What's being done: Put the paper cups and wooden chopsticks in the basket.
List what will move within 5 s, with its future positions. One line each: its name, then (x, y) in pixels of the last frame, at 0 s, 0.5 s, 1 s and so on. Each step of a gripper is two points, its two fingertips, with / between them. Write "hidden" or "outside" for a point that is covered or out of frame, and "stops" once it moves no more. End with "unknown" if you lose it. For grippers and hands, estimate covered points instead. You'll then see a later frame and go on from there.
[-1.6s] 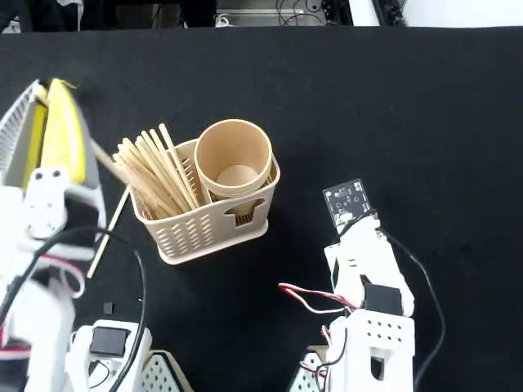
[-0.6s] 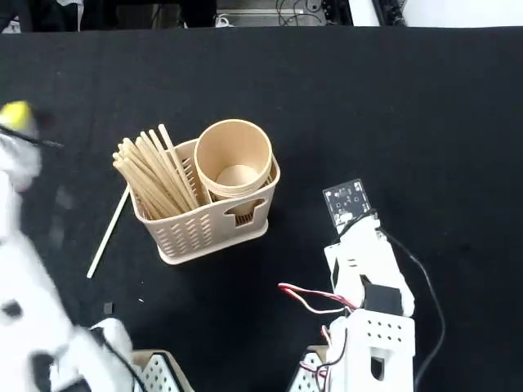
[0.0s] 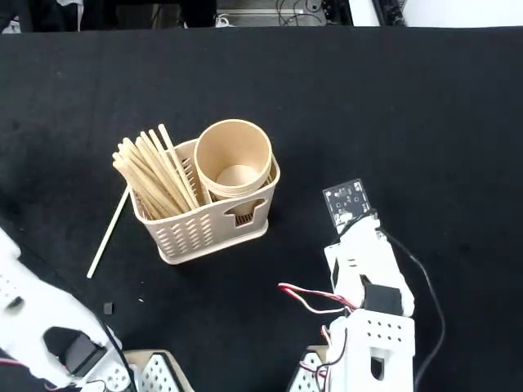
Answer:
wooden chopstick: hidden hidden hidden (23, 180) (73, 142) (131, 136) (174, 167) (191, 183) stops
left gripper: outside outside outside (8, 144)/(20, 142) (69, 139)/(84, 137) (87, 139)/(108, 136) (47, 145)/(78, 140) (64, 167)/(96, 162) (98, 191)/(122, 185) (83, 188)/(100, 183) (49, 174)/(62, 170)

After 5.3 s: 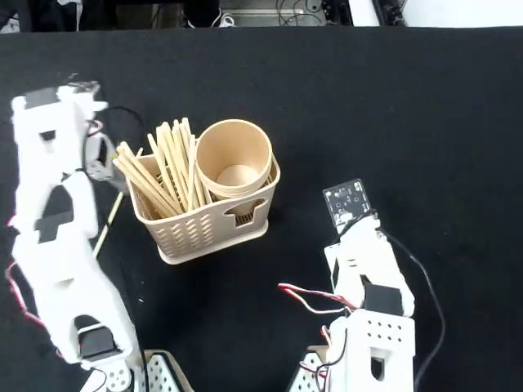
wooden chopstick: (191, 186) (191, 186) (191, 186) (191, 186) (191, 186) (199, 198) (206, 211) stops
wooden chopstick: (114, 212) (111, 212) hidden (18, 143) (94, 141) (140, 146) (158, 165) (159, 171) (159, 172) (159, 172) hidden
bundle of wooden chopsticks: (168, 176) (168, 176) (168, 176) (168, 176) (168, 176) (168, 177) (167, 178) (161, 182) stops
left gripper: (108, 193)/(127, 189) (111, 198)/(120, 196) (25, 167)/(34, 163) (0, 105)/(11, 100) (71, 123)/(86, 118) (109, 140)/(129, 139) (117, 154)/(148, 157) (47, 179)/(83, 169) (2, 187)/(40, 172) (54, 180)/(90, 170) (103, 194)/(119, 192)
right gripper: (340, 238)/(350, 235) (340, 238)/(350, 235) (340, 238)/(350, 235) (340, 238)/(350, 235) (340, 238)/(350, 235) (340, 241)/(350, 238) (339, 248)/(349, 244) (339, 251)/(348, 248) stops

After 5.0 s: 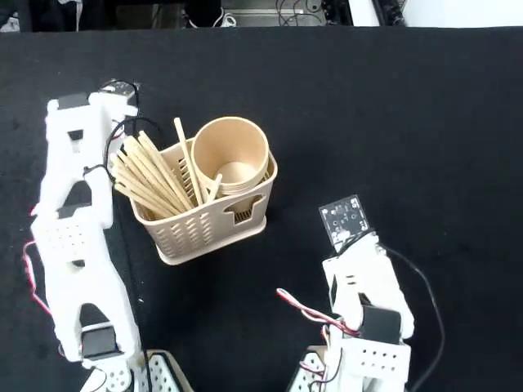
wooden chopstick: hidden (106, 136) (58, 80) (80, 114) (120, 162) (152, 200) (152, 200) (152, 200) (152, 200) (152, 200) (159, 199)
left gripper: (103, 194)/(119, 192) (94, 176)/(105, 176) (61, 135)/(73, 133) (73, 123)/(90, 120) (57, 142)/(88, 133) (47, 168)/(85, 156) (62, 223)/(80, 215) (75, 249)/(87, 245) (78, 253)/(89, 249) (86, 253)/(99, 249) (123, 253)/(135, 251)

